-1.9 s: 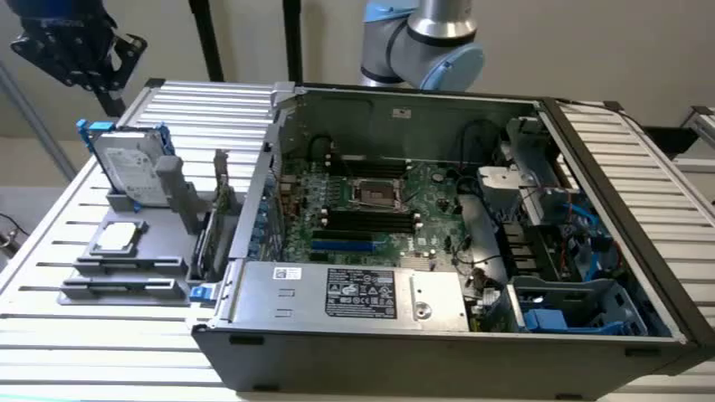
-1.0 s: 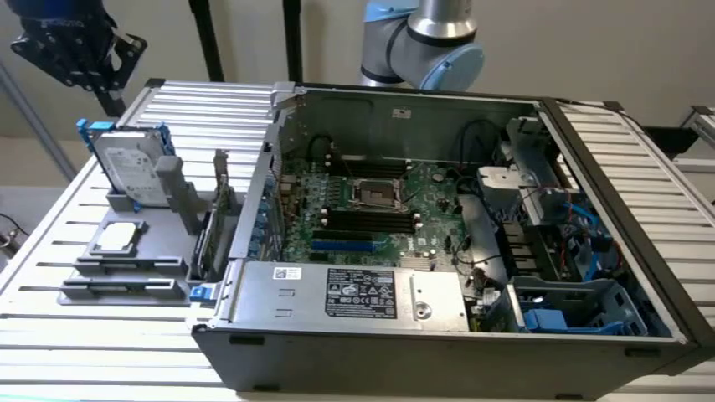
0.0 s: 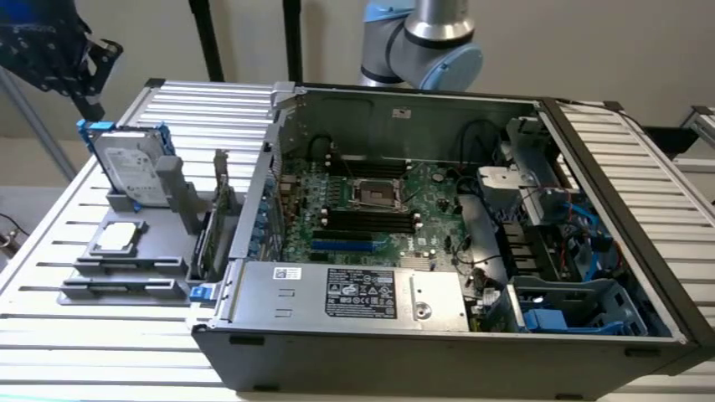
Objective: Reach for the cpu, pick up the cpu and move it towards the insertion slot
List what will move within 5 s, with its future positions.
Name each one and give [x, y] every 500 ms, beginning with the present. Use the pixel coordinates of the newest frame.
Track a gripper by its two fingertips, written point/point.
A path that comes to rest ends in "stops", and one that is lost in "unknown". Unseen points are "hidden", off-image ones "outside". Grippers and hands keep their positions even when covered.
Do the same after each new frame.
gripper: [97, 117]/[97, 117] [78, 120]/[78, 120] [64, 125]/[64, 125] [58, 133]/[58, 133] [59, 136]/[58, 136] [62, 137]/[56, 136] [73, 137]/[44, 136] [80, 137]/[35, 136] [87, 140]/[33, 139] [91, 146]/[37, 145] [94, 152]/[41, 151]

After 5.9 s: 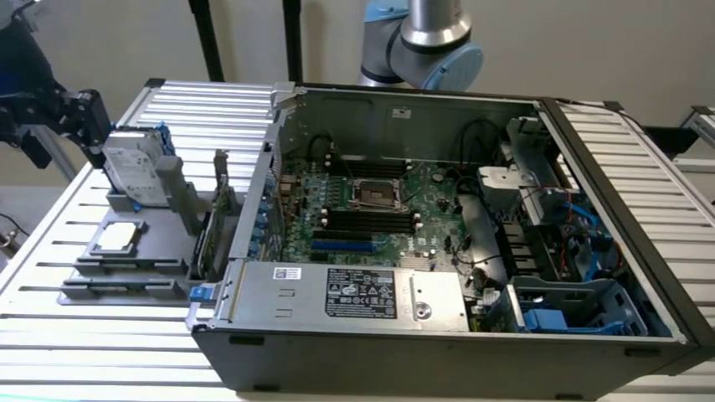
gripper: [99, 163]/[47, 163] [101, 169]/[50, 170] [104, 175]/[53, 176] [107, 181]/[56, 182] [109, 186]/[60, 187] [112, 191]/[63, 192] [115, 195]/[67, 197] [118, 200]/[70, 202] [122, 204]/[75, 206] [125, 209]/[79, 211] [127, 214]/[81, 216]

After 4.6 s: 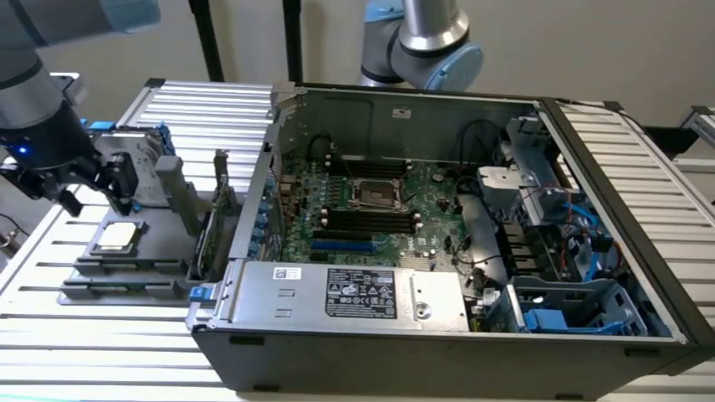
gripper: [126, 210]/[79, 212] [128, 215]/[82, 217] [130, 220]/[85, 222] [132, 223]/[87, 226] [134, 227]/[90, 229] [136, 229]/[91, 231] [136, 230]/[92, 232] stops

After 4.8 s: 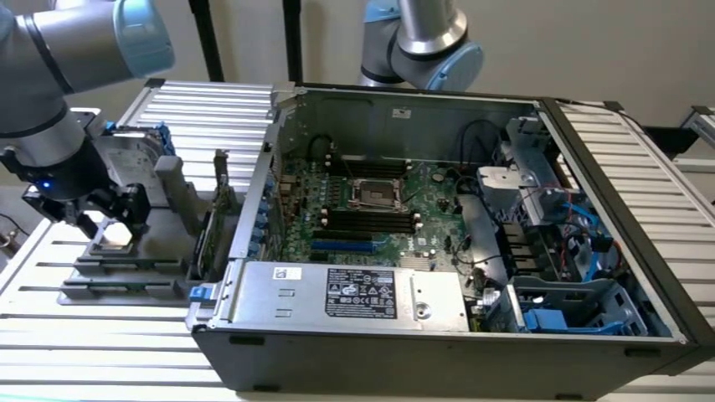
square silver CPU: [116, 237] [116, 237] [116, 237] [117, 237] [115, 233] [112, 227] [109, 222] [105, 213] [102, 203] [101, 192] [106, 180]
gripper: [138, 234]/[95, 234] [139, 234]/[97, 235] [140, 235]/[98, 235] [138, 235]/[101, 235] [135, 235]/[104, 236] [132, 231]/[101, 231] [128, 223]/[95, 223] [123, 213]/[89, 213] [122, 203]/[86, 203] [121, 192]/[85, 191] [127, 181]/[89, 180]

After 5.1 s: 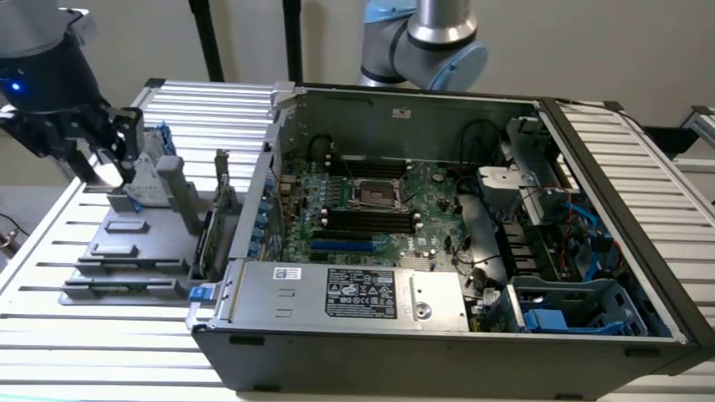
square silver CPU: [107, 178] [118, 165] [129, 152] [142, 141] [160, 134] [180, 130] [200, 127] [220, 125] [241, 125] [262, 124] [283, 124]
gripper: [129, 178]/[91, 178] [140, 166]/[101, 165] [152, 153]/[111, 152] [167, 141]/[125, 139] [185, 134]/[144, 133] [204, 130]/[163, 128] [224, 127]/[183, 125] [245, 125]/[203, 123] [265, 124]/[224, 123] [285, 125]/[244, 123] [305, 125]/[265, 124]

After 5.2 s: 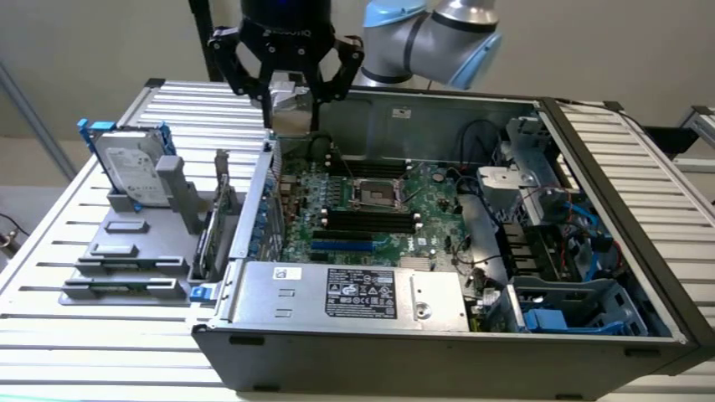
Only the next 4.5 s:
square silver CPU: [292, 124] [312, 124] [332, 123] [350, 121] [361, 116] [372, 110] [380, 107] [384, 105] stops
gripper: [313, 126]/[274, 124] [333, 126]/[294, 124] [353, 125]/[314, 123] [369, 122]/[331, 120] [379, 117]/[343, 115] [389, 112]/[354, 111] [396, 108]/[362, 107] [400, 107]/[367, 105] stops

